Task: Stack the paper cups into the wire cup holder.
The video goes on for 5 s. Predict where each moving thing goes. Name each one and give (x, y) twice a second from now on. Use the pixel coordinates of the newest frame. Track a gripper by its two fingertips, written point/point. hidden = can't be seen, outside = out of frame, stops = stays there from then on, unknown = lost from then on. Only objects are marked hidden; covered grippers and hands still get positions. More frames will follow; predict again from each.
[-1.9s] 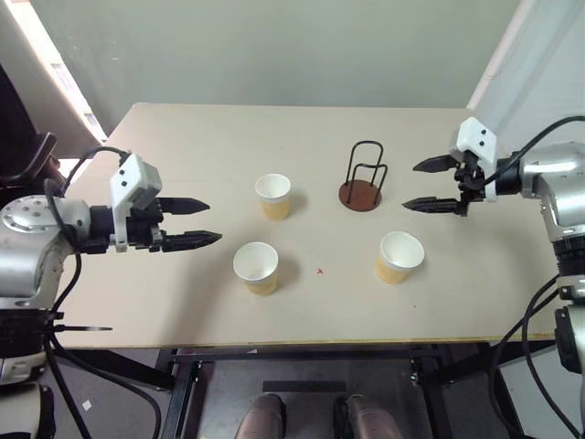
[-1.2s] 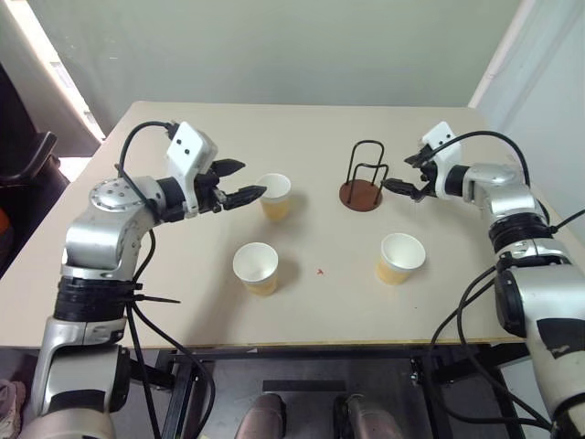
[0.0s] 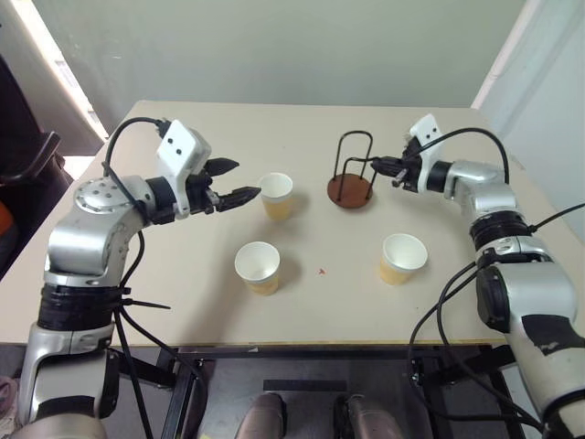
wire cup holder with wooden base: (352, 172) (328, 214) (326, 249) (326, 256) stops
yellow paper cup: (400, 258) (400, 258) (400, 258) (400, 258) (400, 258) (404, 263) (404, 263) (404, 221) (369, 206) (349, 212) (328, 245)
left gripper: (239, 164)/(261, 189) (257, 190)/(272, 220) (269, 208)/(280, 239) (269, 224)/(275, 258) (267, 229)/(272, 262) (281, 221)/(283, 259) (262, 224)/(265, 264) (249, 221)/(255, 260) (246, 223)/(253, 261) (247, 227)/(254, 264) (245, 228)/(253, 265)
right gripper: (372, 161)/(370, 165) (349, 202)/(348, 206) (344, 237)/(343, 240) (341, 244)/(341, 248) (356, 250)/(349, 285) (402, 250)/(409, 289) (399, 260)/(405, 293) (412, 224)/(405, 243) (383, 211)/(373, 227) (363, 216)/(354, 234) (340, 215)/(358, 259)

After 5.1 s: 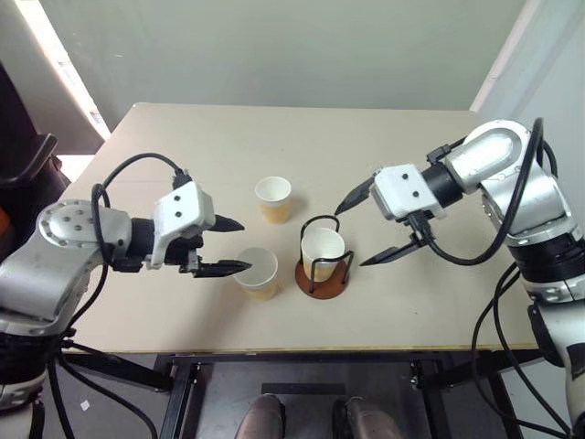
yellow paper cup: (323, 253) (323, 253) (323, 253) (327, 253) (330, 254) (335, 255) stops
yellow paper cup: (259, 272) (257, 273) (254, 266) (283, 217) (313, 201) (322, 222) (327, 235) (330, 249) stops
yellow paper cup: (274, 199) (274, 199) (275, 199) (278, 199) (281, 199) (287, 199) (287, 199) (279, 199) (279, 198) (281, 196) (283, 194)
left gripper: (245, 229)/(252, 265) (253, 239)/(255, 266) (260, 250)/(263, 256) (287, 195)/(287, 204) (321, 175)/(320, 187) (333, 195)/(335, 209) (347, 211)/(335, 226) (339, 185)/(322, 220) (304, 174)/(297, 207) (294, 183)/(291, 205) (284, 192)/(285, 203)
right gripper: (335, 215)/(359, 265) (316, 175)/(318, 230) (332, 184)/(332, 237) (370, 197)/(373, 247) (395, 206)/(397, 255) (401, 211)/(400, 261) (402, 212)/(399, 261) (399, 205)/(396, 252) (398, 168)/(384, 213) (395, 168)/(379, 212) (391, 168)/(375, 211)

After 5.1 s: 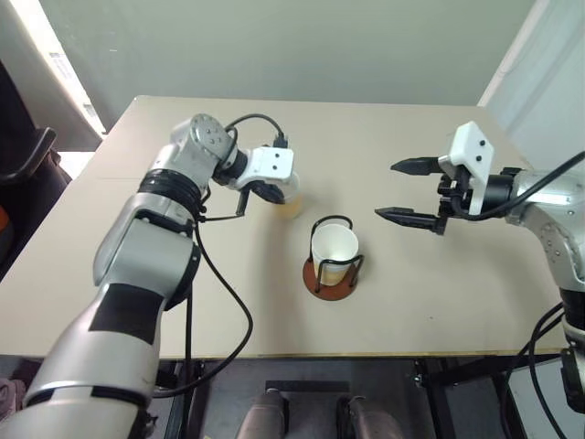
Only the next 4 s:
wire cup holder with wooden base: (333, 261) (332, 261) (330, 261) (329, 261) (329, 263) (328, 264) (325, 265) (315, 265) (317, 264)
yellow paper cup: (334, 258) (333, 258) (331, 258) (330, 258) (330, 260) (331, 262) (328, 263) (316, 264) (318, 263)
yellow paper cup: (335, 252) (333, 252) (332, 252) (331, 252) (331, 255) (332, 257) (328, 258) (316, 260) (318, 259)
yellow paper cup: (283, 194) (301, 185) (316, 192) (326, 197) (327, 214) (327, 230) (329, 253) (316, 254) (319, 253)
left gripper: (282, 194)/(284, 202) (296, 186)/(297, 195) (306, 194)/(306, 204) (313, 200)/(313, 211) (312, 217)/(311, 226) (312, 233)/(310, 241) (308, 220)/(290, 249) (234, 212)/(228, 253) (181, 234)/(186, 273)
right gripper: (390, 168)/(374, 211) (400, 178)/(390, 224) (405, 190)/(399, 239) (408, 201)/(406, 252) (408, 202)/(405, 252) (408, 202)/(404, 252) (405, 202)/(403, 250) (407, 203)/(405, 245) (426, 208)/(425, 244)

